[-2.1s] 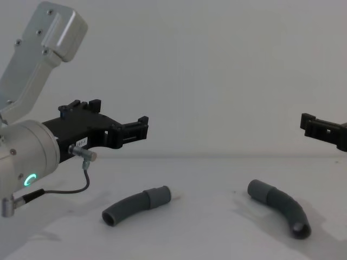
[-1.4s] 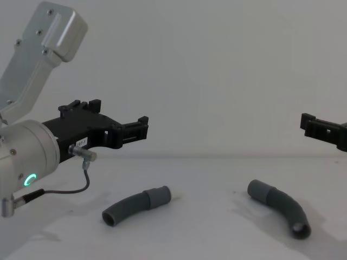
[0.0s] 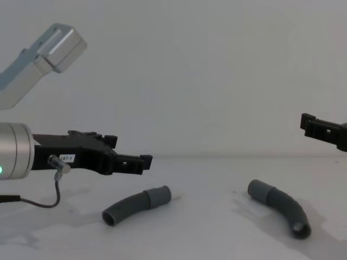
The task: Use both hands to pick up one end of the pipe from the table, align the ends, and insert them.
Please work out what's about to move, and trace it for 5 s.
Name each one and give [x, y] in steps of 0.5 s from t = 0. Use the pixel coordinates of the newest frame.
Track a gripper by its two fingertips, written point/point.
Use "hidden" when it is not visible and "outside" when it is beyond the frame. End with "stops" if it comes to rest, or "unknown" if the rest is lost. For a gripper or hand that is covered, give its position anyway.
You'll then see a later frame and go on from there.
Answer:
robot's left gripper: [116, 139]/[149, 160] [123, 148]/[154, 169] [124, 157]/[155, 180] [132, 168]/[162, 190] [137, 174]/[166, 196] [137, 180]/[166, 200] [140, 184]/[164, 200] [146, 189]/[157, 196] stops
robot's right gripper: [304, 120]/outside [304, 120]/outside [304, 120]/outside [304, 120]/outside [304, 120]/outside [304, 120]/outside [304, 120]/outside [304, 120]/outside [304, 120]/outside [297, 125]/[345, 116] [271, 150]/[313, 138]

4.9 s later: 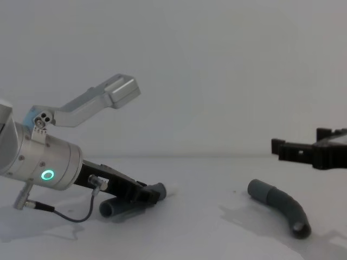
gray hose with white connector: [137, 199] [137, 199] [137, 199] [137, 199] [137, 199] [137, 199] [137, 199] [137, 199] [138, 199] [150, 175] [146, 160]
gray hose with plain cuff: [281, 204] [281, 204] [281, 204] [281, 204] [281, 204] [279, 205] [274, 206] [272, 207] [273, 205] [266, 169] [264, 129]
robot's left gripper: [146, 189]/[157, 196] [146, 189]/[157, 196] [146, 189]/[157, 196] [146, 189]/[157, 196] [146, 189]/[157, 196] [146, 189]/[157, 196] [146, 189]/[157, 196] [146, 189]/[157, 196] [147, 189]/[157, 196] [159, 165]/[170, 172] [159, 149]/[167, 157]
robot's right gripper: [275, 145]/[318, 132] [265, 170]/[304, 158] [262, 188]/[300, 175] [259, 197]/[295, 184] [255, 205]/[291, 192] [251, 208]/[287, 196] [257, 206]/[279, 199] [264, 205]/[274, 201] [264, 203]/[273, 200] [257, 167]/[267, 164] [254, 125]/[263, 121]

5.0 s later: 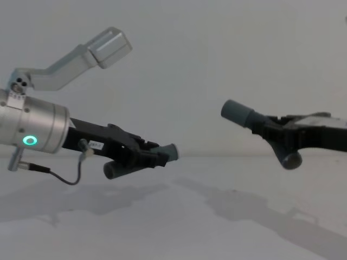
gray hose with white connector: [146, 160] [137, 155] [138, 153] [140, 154] [140, 151] [140, 148] [139, 148] [137, 150] [137, 152] [138, 154] [140, 157]
gray hose with plain cuff: [264, 129] [264, 122] [260, 132] [258, 145] [257, 155] [255, 161] [254, 164] [253, 167] [252, 168] [251, 166] [249, 166]
robot's left gripper: [159, 149]/[167, 157] [150, 142]/[156, 153] [154, 140]/[159, 152] [158, 142]/[161, 155] [157, 137]/[159, 150] [158, 135]/[161, 148] [158, 136]/[160, 148] [156, 137]/[158, 149] [155, 139]/[157, 151] [156, 142]/[158, 154] [159, 144]/[160, 156]
robot's right gripper: [254, 125]/[263, 121] [255, 117]/[262, 113] [249, 127]/[254, 122] [245, 139]/[250, 133] [244, 152]/[248, 146] [242, 157]/[246, 151] [241, 161]/[245, 155] [240, 164]/[244, 158] [239, 166]/[243, 160] [238, 164]/[242, 158] [236, 163]/[240, 157]

